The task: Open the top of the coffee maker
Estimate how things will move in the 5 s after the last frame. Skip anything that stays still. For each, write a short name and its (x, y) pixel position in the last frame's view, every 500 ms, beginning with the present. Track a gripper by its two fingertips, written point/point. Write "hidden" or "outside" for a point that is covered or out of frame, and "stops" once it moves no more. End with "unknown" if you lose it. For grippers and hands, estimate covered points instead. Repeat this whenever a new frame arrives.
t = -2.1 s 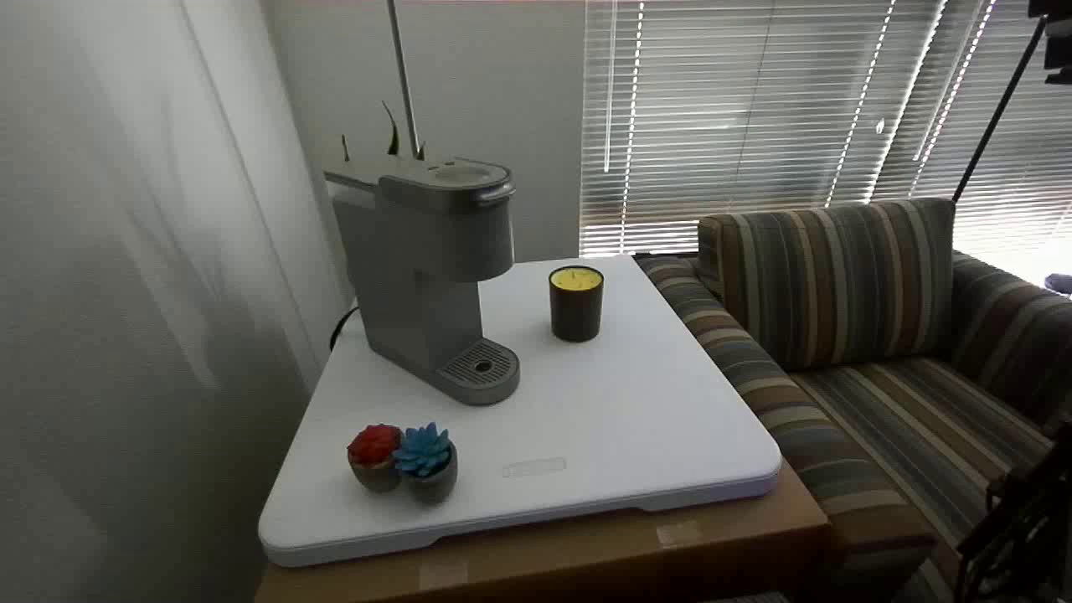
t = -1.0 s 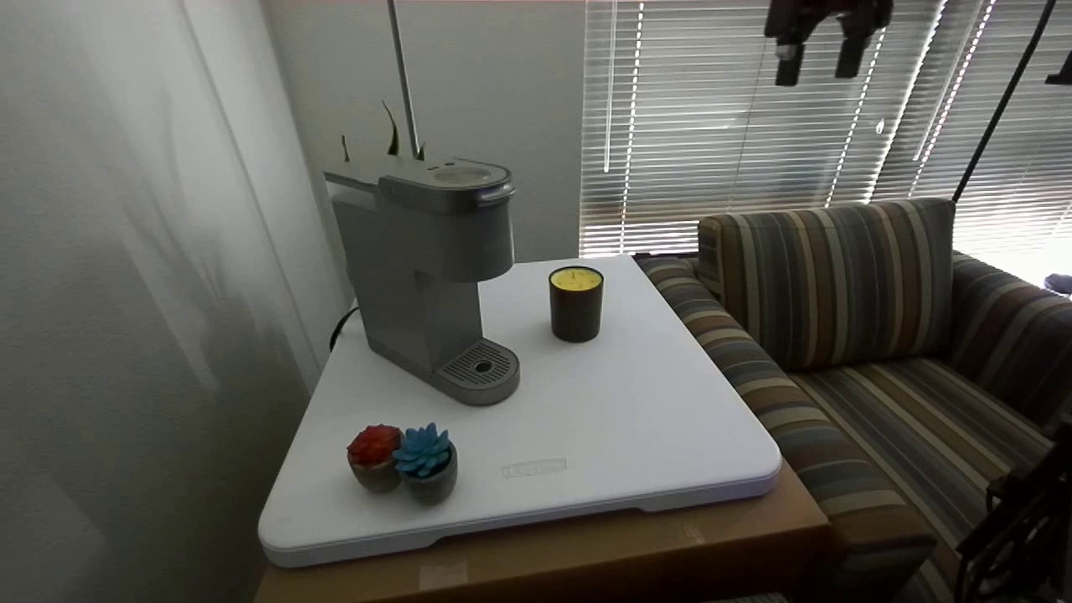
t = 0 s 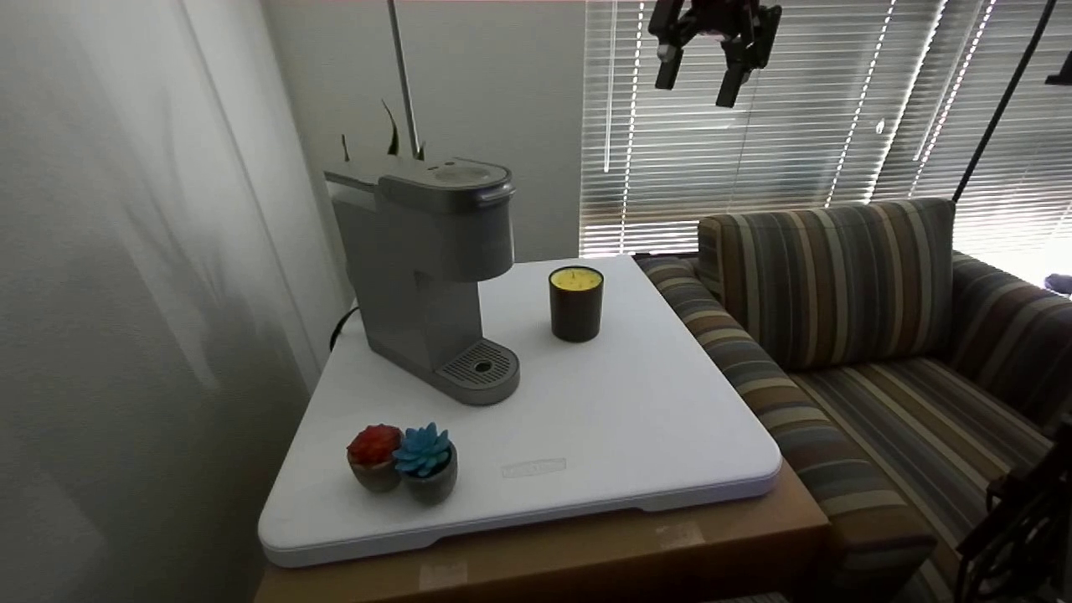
gripper: (717, 105)/(663, 91) (670, 132)/(602, 116) (642, 139)/(573, 120) (622, 193)/(551, 180) (580, 229)/(509, 216) (556, 226)/(508, 217) (534, 210)/(524, 208) (521, 198)/(520, 198) (519, 195)/(518, 195) (523, 169)/(523, 169) (553, 171)/(553, 171)

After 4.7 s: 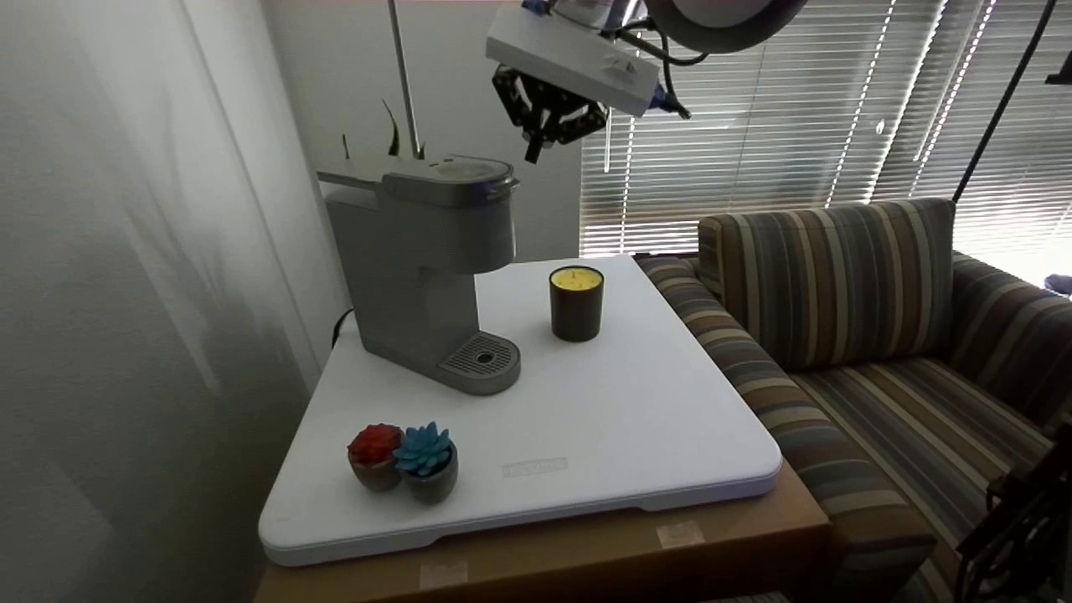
gripper: (526, 157)/(525, 156) (558, 186)/(557, 186) (527, 200)/(527, 200) (515, 197)/(514, 197) (511, 196)/(510, 196) (508, 176)/(507, 176) (500, 142)/(500, 142) (495, 135)/(494, 134) (482, 105)/(481, 104) (458, 60)/(457, 60) (483, 81)/(482, 81)

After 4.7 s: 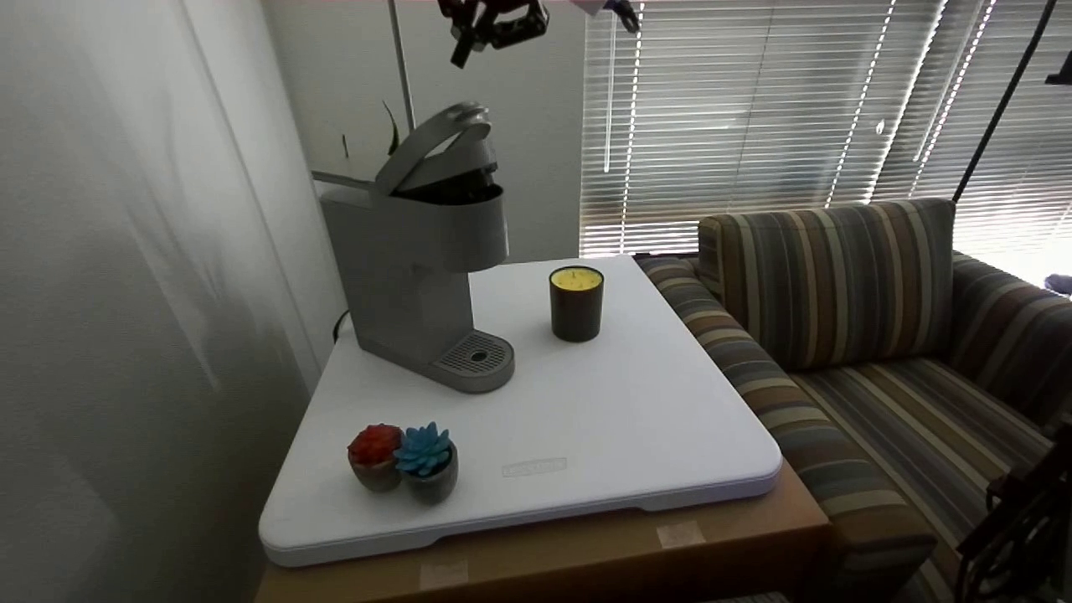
gripper: (451, 59)/(450, 59) (509, 97)/(508, 96) (487, 138)/(486, 138) (479, 131)/(478, 131) (465, 109)/(464, 109) (449, 87)/(448, 87) (439, 76)/(439, 76) (429, 73)/(428, 73) (423, 72)/(422, 72) (429, 75)/(428, 75) (466, 67)/(466, 67)

